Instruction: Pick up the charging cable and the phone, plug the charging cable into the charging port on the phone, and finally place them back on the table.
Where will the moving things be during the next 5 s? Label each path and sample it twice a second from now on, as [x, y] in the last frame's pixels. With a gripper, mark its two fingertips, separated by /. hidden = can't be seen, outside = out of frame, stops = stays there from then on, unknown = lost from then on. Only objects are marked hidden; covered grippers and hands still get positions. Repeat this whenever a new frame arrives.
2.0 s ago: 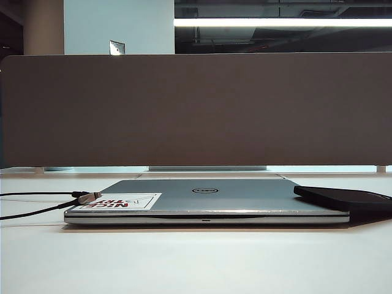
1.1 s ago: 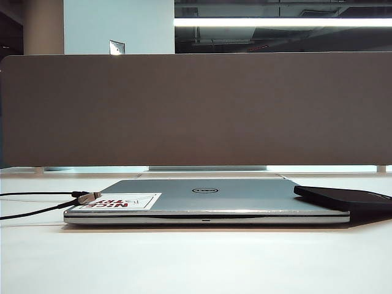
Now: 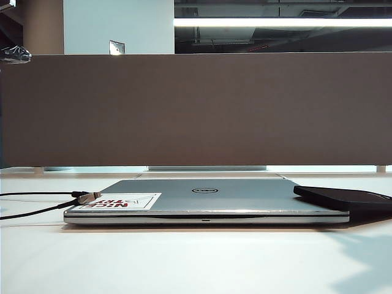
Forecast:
robot's left gripper: [25, 57]/[27, 56] [26, 63]/[28, 63] [51, 105]/[53, 105] [53, 144]/[55, 145] [38, 149]/[59, 167] [41, 148]/[54, 171] [36, 163]/[47, 189] [46, 186]/[55, 210] [47, 192]/[56, 217] stops

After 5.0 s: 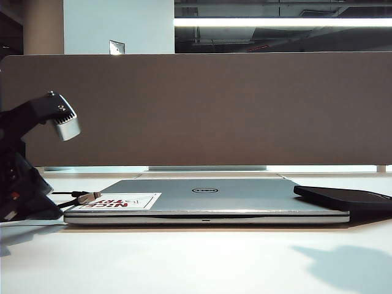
black charging cable with silver plug: [64, 205] [64, 205] [64, 205] [64, 205] [64, 205] [64, 203] [69, 167] [82, 155] [94, 158] [101, 159] [101, 156]
robot's left gripper: [50, 192]/[60, 216] [50, 192]/[60, 217] [51, 191]/[60, 216] [62, 193]/[69, 220] [64, 197]/[68, 212] [66, 204]/[67, 206] [87, 155]/[88, 156] [146, 114]/[148, 113] [153, 126]/[155, 124] [153, 124]/[156, 122] [155, 119]/[157, 117]
robot's right gripper: outside outside outside outside outside outside outside outside outside outside [372, 130]/outside

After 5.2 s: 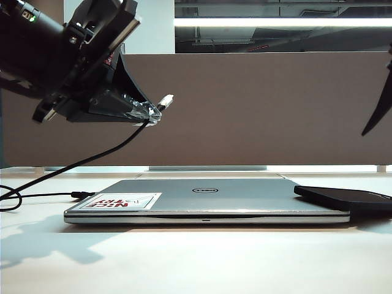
black phone: [348, 199] [348, 199] [348, 199] [348, 199] [347, 199] [346, 198] [344, 196] [336, 189] [329, 181] [325, 173] [327, 158]
robot's right gripper: [368, 136]/outside [357, 164]/outside [351, 170]/outside [342, 172]/[389, 223] [350, 171]/outside [342, 172]/[382, 224] [347, 179]/[381, 223] [362, 197]/[369, 206] [357, 184]/[361, 189] [351, 173]/[354, 177] [352, 148]/[355, 152]

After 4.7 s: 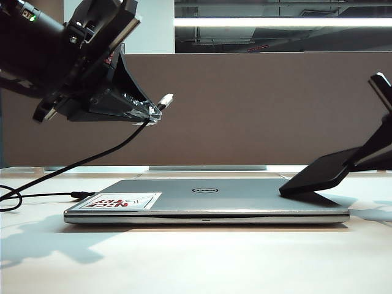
black charging cable with silver plug: [102, 154] [102, 154] [102, 154] [102, 154] [102, 154] [102, 154] [102, 154] [102, 154] [102, 154] [103, 162] [109, 191]
black phone: [325, 170] [330, 146] [349, 130] [376, 135] [389, 159] [388, 182] [382, 197] [379, 199] [377, 199] [355, 166] [266, 123]
robot's left gripper: [155, 118]/[158, 117] [155, 118]/[158, 117] [155, 118]/[158, 116] [155, 118]/[158, 116] [155, 118]/[158, 116] [155, 118]/[158, 116] [155, 118]/[158, 116] [155, 118]/[158, 116] [155, 118]/[158, 116] [152, 135]/[155, 133] [162, 167]/[165, 165]
robot's right gripper: [350, 167]/[353, 171] [355, 136]/[359, 140] [380, 109]/[384, 111] outside outside outside outside outside [389, 207]/outside [366, 140]/[370, 141] [254, 109]/[257, 112]

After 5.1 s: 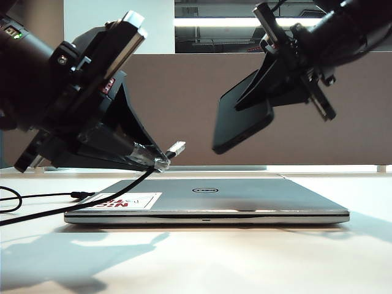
black charging cable with silver plug: [111, 198] [118, 210] [123, 214] [123, 214] [123, 214] [123, 214] [123, 215] [124, 219] [126, 222] [128, 226] [132, 234]
black phone: [243, 112] [216, 127] [209, 140] [206, 140] [209, 142] [213, 145] [211, 144] [207, 139] [206, 135] [207, 131] [207, 128]
robot's left gripper: [162, 167]/[165, 165] [174, 178]/[177, 175] [186, 179]/[189, 176] [186, 179]/[189, 176] [186, 179]/[189, 176] [186, 179]/[189, 176] [186, 179]/[189, 177] [187, 180]/[190, 177] [188, 180]/[191, 177] [191, 177]/[194, 174] [193, 171]/[195, 168]
robot's right gripper: [238, 107]/[240, 111] [221, 119]/[222, 123] [216, 132]/[218, 136] [212, 131]/[214, 136] [214, 138]/[215, 142] [215, 139]/[216, 143] [210, 138]/[212, 142] [206, 133]/[208, 137] [205, 131]/[207, 135] [202, 123]/[203, 127] [208, 125]/[209, 130]

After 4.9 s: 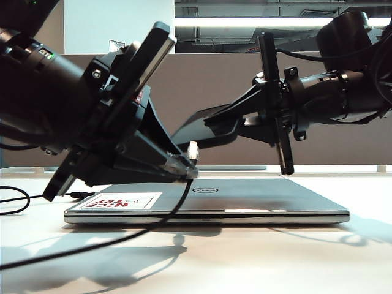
black charging cable with silver plug: [132, 236] [132, 226] [134, 224] [134, 229] [139, 232] [139, 232] [139, 232] [139, 232] [139, 232] [139, 230] [139, 228]
black phone: [206, 127] [210, 130] [216, 128] [218, 119] [219, 119] [216, 117] [217, 117] [217, 117] [218, 119] [221, 126] [219, 128]
robot's left gripper: [192, 175]/[194, 172] [193, 168]/[196, 165] [199, 165]/[202, 162] [199, 170]/[202, 167] [207, 171]/[210, 168] stops
robot's right gripper: [205, 124]/[206, 128] [210, 126]/[211, 130] [217, 123]/[218, 127] [218, 113]/[219, 118] [218, 114]/[219, 118] [212, 112]/[213, 116] [212, 112]/[213, 116] [212, 112]/[213, 116] [212, 113]/[213, 117] [214, 119]/[214, 124] [211, 124]/[212, 128]

